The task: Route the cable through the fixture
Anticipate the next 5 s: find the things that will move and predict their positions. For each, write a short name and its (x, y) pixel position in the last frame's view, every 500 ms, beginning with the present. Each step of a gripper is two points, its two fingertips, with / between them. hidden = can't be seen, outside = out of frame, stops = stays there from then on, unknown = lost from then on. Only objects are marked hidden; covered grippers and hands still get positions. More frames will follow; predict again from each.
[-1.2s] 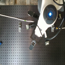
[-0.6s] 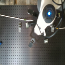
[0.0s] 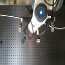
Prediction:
white cable with colored markers: (33, 20) (33, 19) (33, 19) (33, 18) (33, 18) (34, 17) (34, 16) (34, 16) (35, 16) (35, 15) (36, 15)
robot gripper: (37, 21)/(37, 22) (37, 20)/(38, 21) (37, 19)/(37, 21) (36, 18)/(36, 20) (35, 17)/(35, 19) (35, 17)/(35, 18) (35, 16)/(36, 17) (36, 15)/(37, 17) (38, 15)/(38, 17) (38, 15)/(39, 17) (38, 15)/(38, 16)

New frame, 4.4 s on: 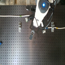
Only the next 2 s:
white cable with colored markers: (35, 15) (36, 15) (36, 14) stops
robot gripper: (38, 16)/(39, 17) (38, 15)/(38, 16) (38, 15)/(38, 16) (38, 14)/(37, 16) (38, 14)/(37, 15)

